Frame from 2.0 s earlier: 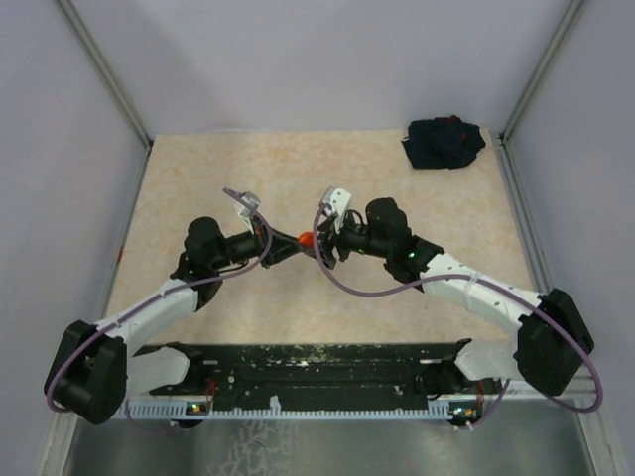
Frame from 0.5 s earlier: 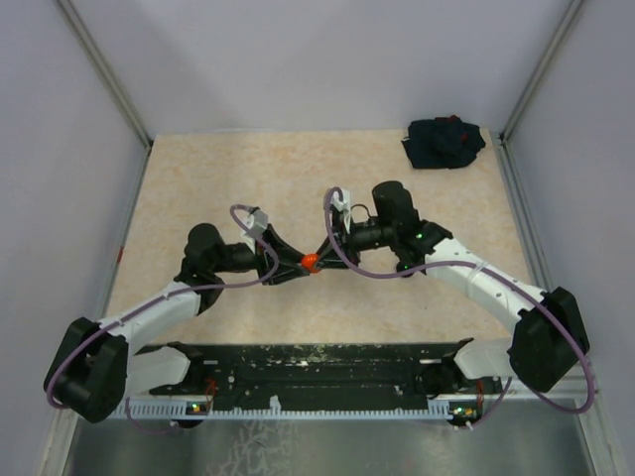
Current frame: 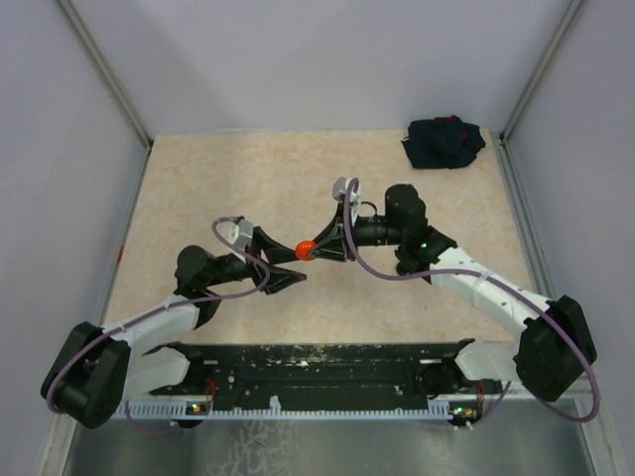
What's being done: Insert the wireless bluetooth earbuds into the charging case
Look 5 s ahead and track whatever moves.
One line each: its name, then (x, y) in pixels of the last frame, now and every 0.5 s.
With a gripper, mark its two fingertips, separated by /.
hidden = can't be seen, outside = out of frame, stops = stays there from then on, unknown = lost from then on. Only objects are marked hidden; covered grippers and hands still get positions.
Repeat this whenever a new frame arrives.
orange charging case: (306, 250) (303, 249) (301, 252) (302, 256) (303, 258) (297, 255) (294, 254) (293, 253) (293, 255) stops
robot's left gripper: (304, 256)/(306, 275) (303, 252)/(304, 265) (304, 257)/(304, 259) (304, 260)/(304, 263) (304, 264)/(304, 269) (300, 262)/(301, 266) (291, 256)/(294, 260) (292, 259)/(294, 263) (293, 262)/(295, 265) stops
robot's right gripper: (308, 250)/(308, 246) (305, 250)/(305, 245) (303, 255)/(303, 250) (304, 259)/(306, 247) (310, 251)/(314, 238) (316, 246)/(323, 234) (342, 238)/(354, 232) (346, 238)/(357, 232) (351, 245)/(362, 239) (352, 246)/(362, 241) (354, 249)/(362, 245)

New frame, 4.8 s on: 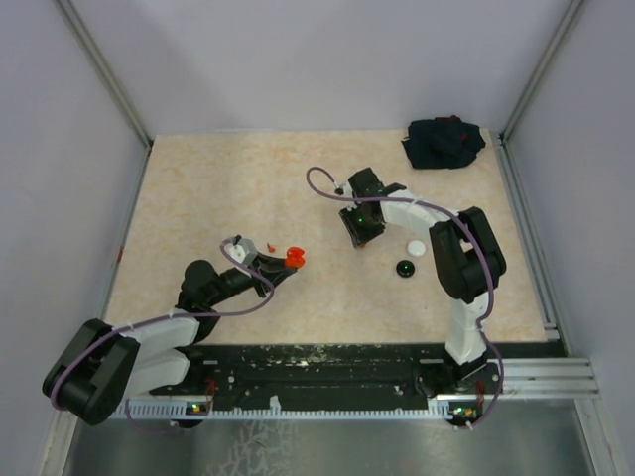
orange charging case: (295, 258) (295, 258) (295, 258) (295, 259) (295, 259) (296, 260) (296, 260) (296, 260) (294, 257) (288, 249) (284, 242)
orange earbud: (362, 245) (356, 247) (349, 250) hidden hidden hidden hidden (350, 254) (349, 253) hidden hidden
robot's left gripper: (294, 264)/(296, 267) (294, 265)/(296, 268) (294, 264)/(296, 268) (294, 265)/(296, 268) (295, 265)/(296, 269) (295, 266)/(297, 269) (295, 266)/(297, 270) (295, 266)/(297, 270) (295, 266)/(297, 270) (291, 261)/(293, 265) (285, 246)/(287, 250)
robot's right gripper: (355, 246)/(362, 242) (342, 253)/(351, 249) (341, 251)/(352, 244) (337, 253)/(348, 243) (340, 255)/(350, 247) (347, 261)/(357, 255) (344, 257)/(351, 253) (342, 252)/(348, 250) (343, 252)/(347, 250) (337, 250)/(340, 249) (316, 213)/(319, 212)

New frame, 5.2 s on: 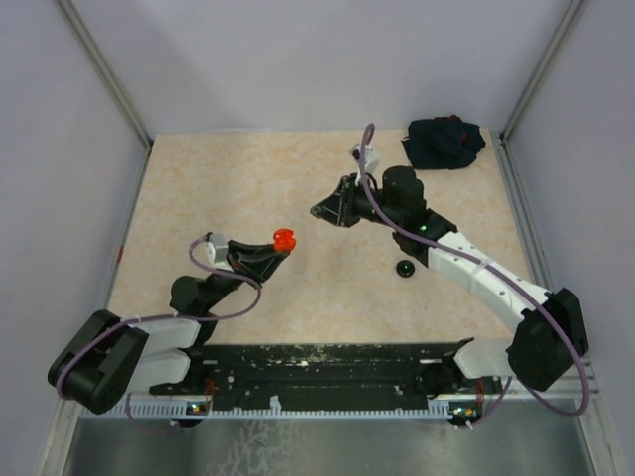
orange charging case: (284, 240) (292, 237) (291, 237) (291, 238) (290, 238) (289, 236) (288, 236) (288, 236) (287, 235) (291, 240) (298, 247)
robot's left gripper: (286, 246)/(288, 249) (295, 242)/(297, 246) (295, 244)/(296, 249) (294, 243)/(295, 248) (293, 243)/(294, 248) (291, 242)/(293, 246) (290, 240)/(291, 245) (289, 241)/(291, 246) (288, 241)/(290, 245) (292, 246)/(293, 251) (299, 253)/(299, 258)
robot's right gripper: (312, 210)/(314, 209) (297, 224)/(298, 222) (295, 233)/(296, 231) (292, 234)/(293, 232) (292, 234)/(293, 232) (292, 234)/(293, 232) (293, 232)/(293, 231) (294, 235)/(295, 233) (298, 241)/(307, 232) (315, 260)/(324, 232) (310, 264)/(312, 243)

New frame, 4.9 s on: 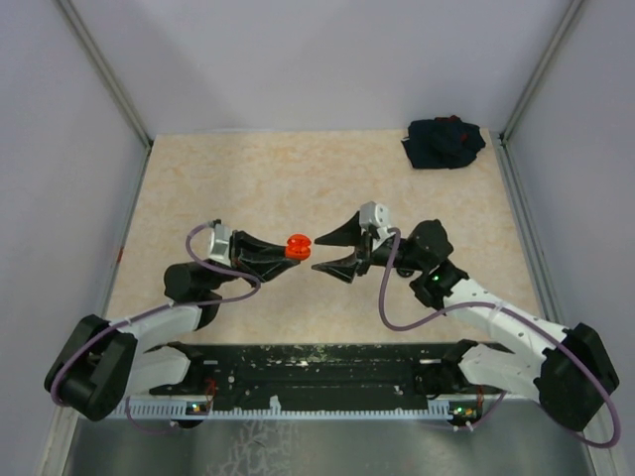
orange charging case: (298, 247) (299, 249) (298, 251) (298, 253) (301, 258) (308, 263) (307, 262) (307, 258) stops
robot's left gripper: (299, 253)/(299, 258) (300, 255)/(300, 260) (300, 255)/(300, 260) (300, 254)/(300, 259) (296, 249)/(297, 272) (305, 240)/(307, 263) (308, 261)/(308, 263) (306, 256)/(306, 259) (306, 251)/(306, 256) stops
robot's right gripper: (312, 264)/(314, 242) (305, 261)/(305, 247) (301, 260)/(301, 251) (300, 258)/(300, 251) (306, 259)/(306, 252) (311, 267)/(312, 260) (311, 267)/(311, 260) (309, 268)/(309, 256) stops

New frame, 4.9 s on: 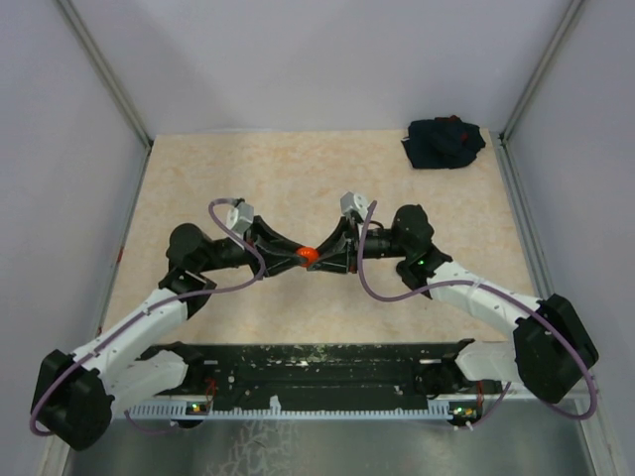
orange charging case: (307, 256) (307, 256) (308, 258) (315, 256) (325, 252) (332, 250) stops
robot's left gripper: (306, 249)/(307, 257) (304, 242)/(307, 255) (299, 231)/(305, 246) (282, 216)/(299, 234) (262, 231)/(284, 232) (261, 249)/(280, 246) (267, 241)/(285, 238) (284, 245)/(296, 244) (276, 236)/(292, 235) (263, 248)/(277, 244) (261, 249)/(273, 246)
robot's right gripper: (306, 263)/(306, 259) (306, 265)/(306, 259) (307, 269)/(307, 263) (317, 264)/(317, 259) (328, 263)/(330, 259) (331, 258)/(334, 253) stops

